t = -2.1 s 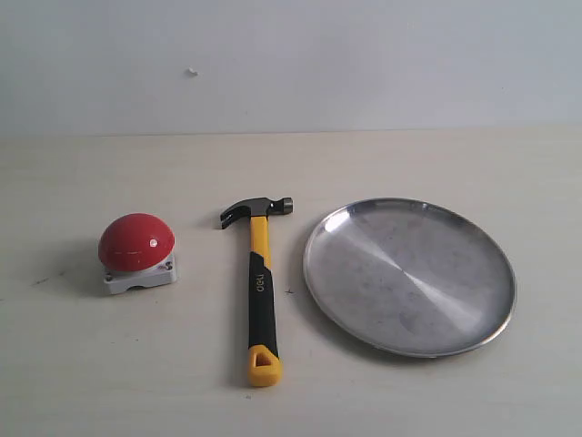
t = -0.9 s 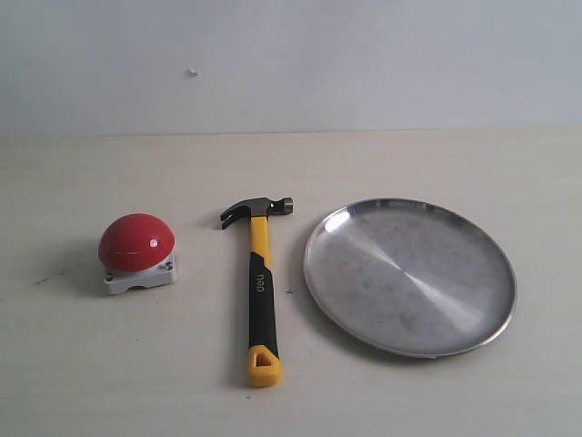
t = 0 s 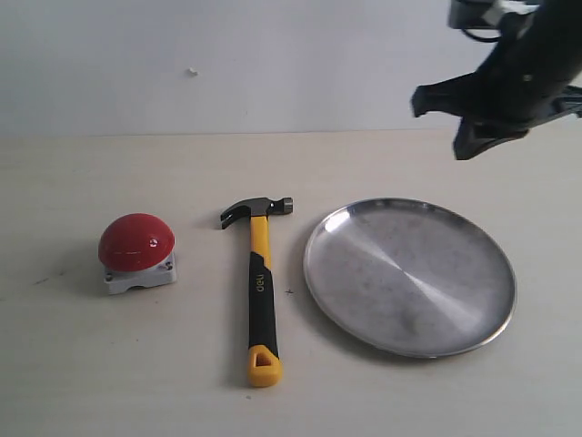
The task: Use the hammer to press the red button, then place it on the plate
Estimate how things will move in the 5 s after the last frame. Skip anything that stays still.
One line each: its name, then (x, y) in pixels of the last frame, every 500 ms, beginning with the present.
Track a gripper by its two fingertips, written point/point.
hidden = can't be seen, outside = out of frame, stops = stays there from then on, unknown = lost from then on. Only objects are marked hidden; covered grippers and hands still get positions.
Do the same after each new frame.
yellow and black hammer: (260, 290) (260, 290) (260, 290) (260, 290) (261, 290) (270, 288) (279, 286) (262, 242) (202, 170) (191, 136) (267, 118)
robot's right gripper: (455, 154)/(455, 154) (307, 210)/(307, 210) (264, 227)/(267, 226) (239, 238)/(282, 229) (248, 239)/(290, 231) (255, 240)/(288, 233) (258, 240)/(285, 235) (232, 177)/(254, 174) (107, 112)/(136, 104) (123, 66)/(155, 59) (280, 35)/(313, 29)

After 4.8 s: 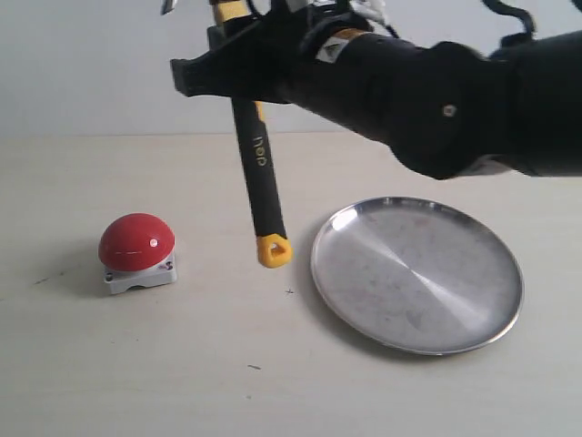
yellow and black hammer: (247, 118) (296, 118) (321, 118) (313, 117) (305, 118) (303, 123) (301, 128) (300, 131) (297, 134) (293, 139) (291, 140)
robot's left gripper: outside outside outside outside outside outside outside outside (202, 211)/(208, 212) (232, 203)/(272, 248) (253, 204)/(296, 259)
robot's right gripper: (223, 32)/(256, 27) (325, 55)/(358, 53) (309, 34)/(341, 34) (302, 33)/(334, 33) (287, 34)/(321, 30) (284, 37)/(317, 34) (280, 50)/(313, 46) (282, 51)/(314, 48) (270, 60)/(302, 56) stops

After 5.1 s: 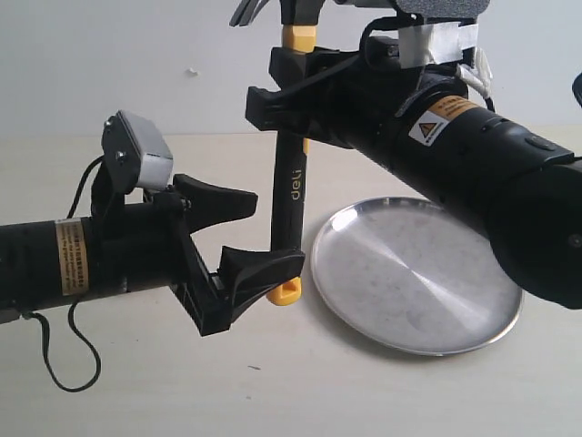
yellow and black hammer: (291, 140) (291, 140) (291, 140) (291, 137) (272, 130) (183, 144) (84, 196) (63, 244) (49, 264) (43, 240) (37, 217)
robot's left gripper: (259, 206)/(302, 262) (286, 194)/(329, 243) (320, 205)/(341, 227) (320, 207)/(335, 218) (305, 176)/(321, 182) (164, 166)/(185, 167) (106, 261)/(130, 264) (21, 318)/(47, 318) (46, 328)/(70, 329) (44, 328)/(69, 329) (47, 310)/(71, 310)
robot's right gripper: (273, 61)/(304, 59) (272, 61)/(304, 60) (272, 61)/(304, 60) (272, 60)/(304, 59) (257, 17)/(326, 17) outside outside outside stops

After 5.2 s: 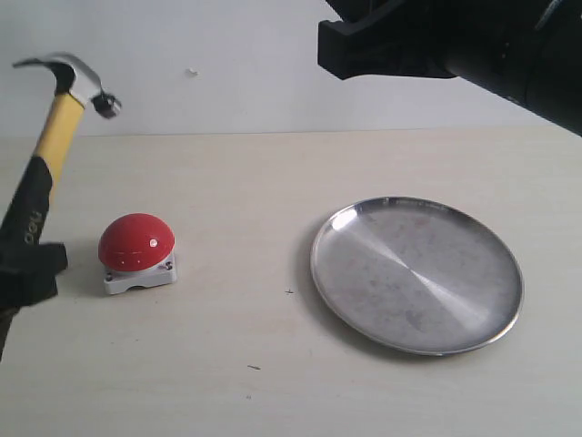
yellow and black hammer: (35, 208) hidden hidden hidden hidden hidden (19, 223) (51, 224) (69, 163) (179, 194) (274, 222)
red button on grey base: (137, 253) (137, 253) (137, 253) (137, 253) (137, 253) (137, 253) (137, 253) (176, 273) (227, 300) stops
robot's left gripper: (41, 240)/(65, 238) outside outside outside outside outside (13, 262)/(38, 263) (70, 309)/(93, 309) (99, 208)/(118, 208) (218, 239)/(235, 235) (306, 267)/(322, 262)

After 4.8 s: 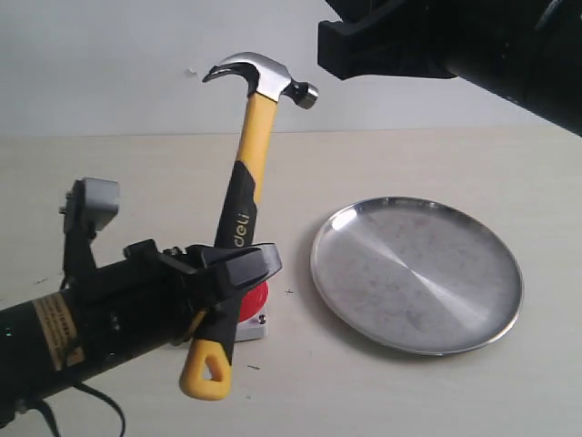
yellow and black hammer: (241, 221) (324, 223) (382, 231) (395, 241) (390, 252) (386, 260) (393, 273) (399, 283) stops
robot's left gripper: (266, 261)/(280, 256) (353, 257)/(368, 249) (413, 274)/(431, 267) (405, 274)/(425, 268) (400, 288)/(420, 283) (393, 291)/(413, 288) (390, 288)/(426, 281) (398, 249)/(454, 243) (304, 247)/(305, 248) (240, 225)/(241, 225) (139, 215)/(140, 216)

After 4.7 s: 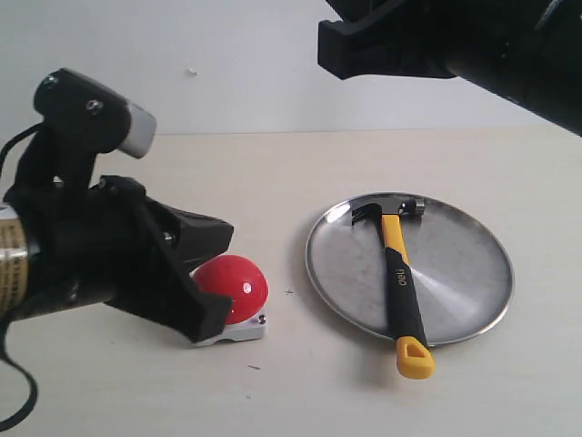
robot's left gripper: (221, 234)/(222, 234) (97, 206)/(98, 207) (72, 190)/(72, 190) (3, 221)/(4, 221) outside outside outside outside outside stops
robot's right gripper: outside outside (556, 101)/outside outside outside outside outside outside outside outside outside

